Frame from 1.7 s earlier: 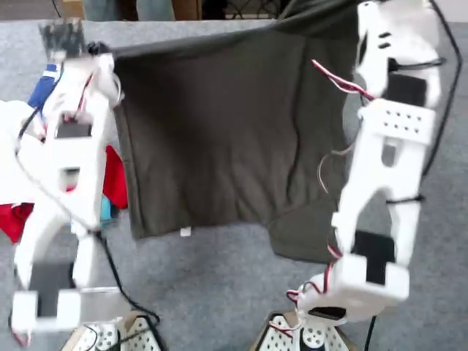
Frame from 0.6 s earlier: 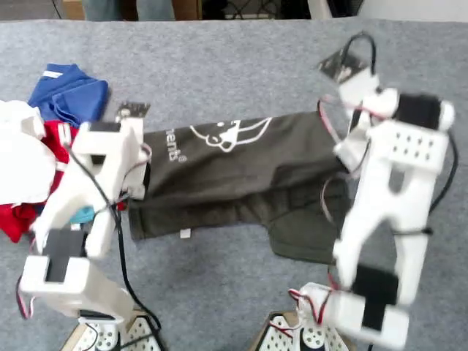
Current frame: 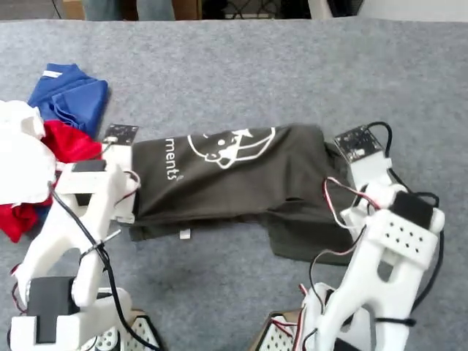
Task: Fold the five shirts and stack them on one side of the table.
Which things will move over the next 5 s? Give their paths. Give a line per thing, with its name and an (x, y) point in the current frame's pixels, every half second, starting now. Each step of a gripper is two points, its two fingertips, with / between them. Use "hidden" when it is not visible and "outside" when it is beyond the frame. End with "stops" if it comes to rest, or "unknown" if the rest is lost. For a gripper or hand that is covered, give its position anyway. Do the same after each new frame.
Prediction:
dark olive shirt: (247, 187) (245, 188) (243, 187) (242, 184) (240, 180) stops
left gripper: (126, 218)/(130, 218) (119, 225)/(133, 225) (117, 216)/(134, 216) (122, 191)/(133, 191) (126, 166)/(133, 166) (127, 158)/(132, 157) stops
right gripper: (362, 234)/(366, 232) (361, 237)/(367, 235) (358, 221)/(364, 219) (351, 185)/(356, 183) (343, 148)/(348, 147) (353, 138)/(359, 137) (337, 165)/(344, 163) (305, 204)/(317, 199) (304, 224)/(323, 215) (308, 234)/(323, 225) (315, 237)/(321, 232)

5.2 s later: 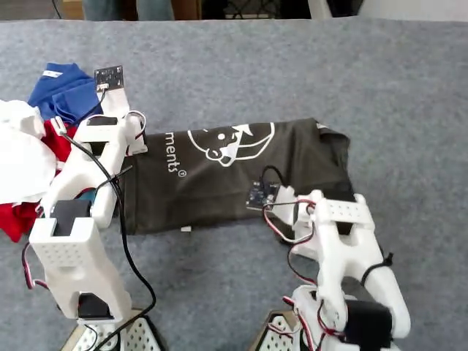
dark olive shirt: (240, 179) (238, 177) (230, 172) stops
white shirt: (20, 154) (20, 154) (20, 154) (20, 154) (20, 154) (20, 154) (20, 154) (17, 151) (8, 143) (4, 139) (3, 139)
red shirt: (57, 181) (57, 181) (57, 181) (57, 181) (57, 181) (57, 181) (57, 181) (54, 178) (39, 175) (32, 174) (32, 174)
blue shirt: (57, 124) (57, 124) (57, 124) (57, 124) (57, 124) (57, 124) (57, 124) (55, 125) (47, 131) (42, 135) (42, 135)
teal shirt: (84, 192) (84, 192) (84, 192) (84, 192) (84, 192) (84, 192) (84, 192) (83, 189) (69, 194) (60, 199) (59, 199)
left gripper: (127, 158)/(132, 157) (127, 158)/(132, 157) (127, 158)/(132, 157) (127, 158)/(132, 157) (127, 158)/(132, 157) (127, 158)/(132, 157) (120, 157)/(125, 156) (75, 168)/(79, 165) (26, 171)/(30, 168) (40, 172)/(52, 170) (97, 179)/(123, 177)
right gripper: (317, 238)/(320, 235) (322, 219)/(326, 215) (312, 159)/(315, 156) (307, 143)/(317, 134) (316, 159)/(322, 155) (313, 159)/(319, 156) (335, 151)/(340, 148) (342, 141)/(347, 138) (342, 137)/(347, 134) (348, 137)/(353, 134) (357, 137)/(362, 134)

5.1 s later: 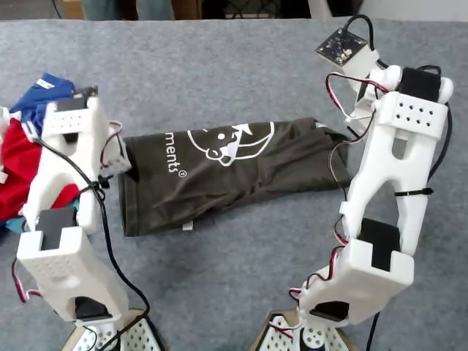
dark olive shirt: (228, 171) (228, 171) (227, 171) (227, 168) (253, 166) (279, 165) stops
left gripper: (108, 180)/(137, 178) (113, 191)/(139, 186) (122, 184)/(129, 182) (134, 169)/(139, 168) (220, 168)/(224, 169) (305, 167)/(309, 170) (306, 164)/(311, 166) (282, 131)/(299, 133) (186, 118)/(199, 117) (164, 135)/(171, 134) (164, 138)/(169, 138)
right gripper: (358, 137)/(363, 134) (360, 136)/(365, 134) (376, 135)/(382, 133) (423, 136)/(428, 133) outside outside outside (461, 145)/(467, 142) (340, 144)/(352, 138) (304, 146)/(313, 141) (311, 139)/(317, 136)

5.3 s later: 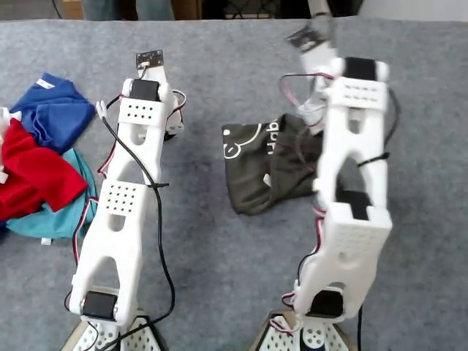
right gripper: (317, 134)/(322, 132) (297, 147)/(306, 143) (331, 127)/(336, 124) (313, 137)/(318, 135) (296, 147)/(301, 145) (298, 151)/(303, 149) (313, 150)/(318, 147) (303, 154)/(309, 152) (326, 175)/(332, 173) (311, 155)/(316, 153) (304, 171)/(310, 168)

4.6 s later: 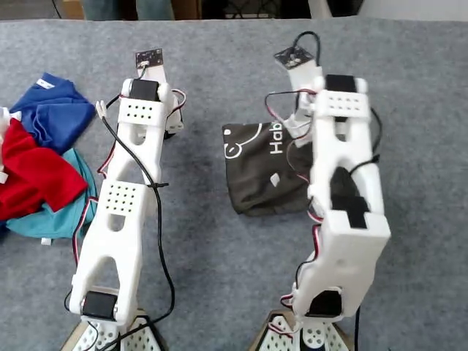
left gripper: (163, 137)/(168, 137) (160, 135)/(165, 135) (160, 135)/(165, 135) (160, 135)/(165, 135) (170, 135)/(175, 135) (226, 143)/(231, 143) (197, 133)/(202, 133) (148, 119)/(153, 119) (98, 106)/(103, 105) (79, 117)/(84, 116) (65, 126)/(70, 125)
right gripper: (306, 148)/(311, 146) (304, 176)/(309, 174) (354, 191)/(359, 189) (314, 185)/(320, 183) (337, 201)/(342, 200) (337, 195)/(342, 194) (334, 190)/(340, 190) (332, 186)/(337, 187) (330, 182)/(335, 183) (314, 175)/(319, 176) (309, 172)/(314, 173)

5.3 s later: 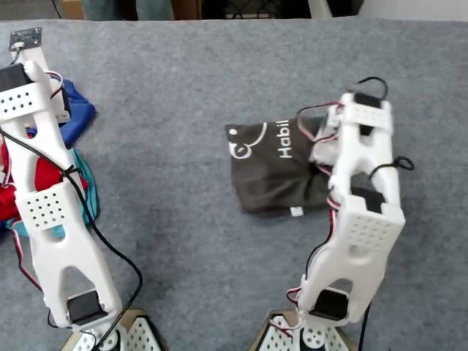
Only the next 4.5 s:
dark olive shirt: (292, 164) (348, 151) (372, 153) stops
white shirt: (3, 139) (3, 139) (3, 139) (3, 138) (3, 136) (21, 139) (66, 152) (166, 189) (189, 199) (190, 200)
red shirt: (32, 174) (32, 174) (32, 174) (33, 174) (34, 172) (51, 175) (90, 186) (175, 204) (184, 224) (181, 228)
left gripper: (56, 129)/(61, 127) (55, 129)/(60, 127) (53, 129)/(58, 127) outside outside outside (56, 117)/(61, 116) (174, 156)/(180, 157) (140, 181)/(147, 178) (84, 222)/(88, 217)
right gripper: (312, 169)/(317, 170) (371, 152)/(377, 154) (398, 150)/(403, 152) (397, 145)/(403, 147) (384, 144)/(390, 146) (373, 146)/(380, 148) (367, 151)/(374, 153) (350, 150)/(357, 151) (287, 144)/(298, 143) (213, 171)/(230, 164)

